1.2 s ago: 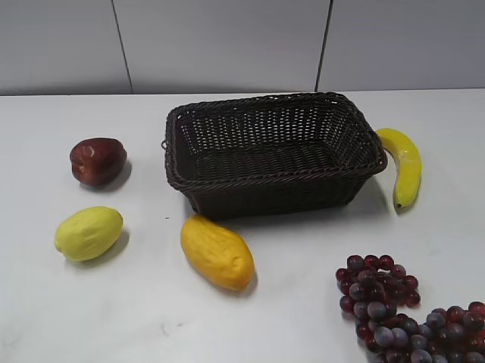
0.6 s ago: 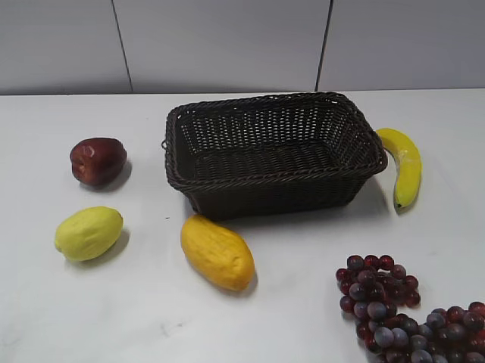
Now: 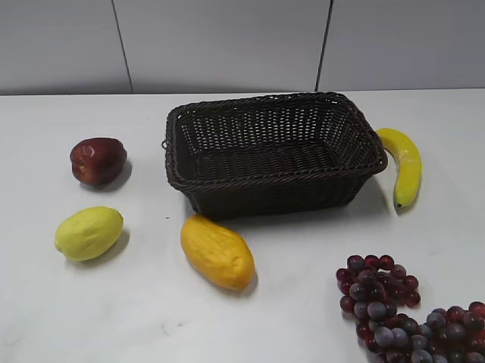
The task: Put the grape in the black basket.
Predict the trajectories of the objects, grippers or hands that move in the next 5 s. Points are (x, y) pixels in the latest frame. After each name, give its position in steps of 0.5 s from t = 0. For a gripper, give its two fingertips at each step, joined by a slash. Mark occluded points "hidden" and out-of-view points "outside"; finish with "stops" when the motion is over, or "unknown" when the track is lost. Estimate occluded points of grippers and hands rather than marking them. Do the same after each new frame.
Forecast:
bunch of dark purple grapes: (408, 321) (408, 321) (408, 321) (409, 323) (372, 269) (374, 40) (318, 68) (254, 132) (257, 151) stops
robot's right gripper: outside outside (372, 308)/(417, 284) (359, 341)/(398, 319) (382, 276)/(391, 272) outside outside (265, 73)/(301, 48) (364, 77)/(413, 65) outside outside

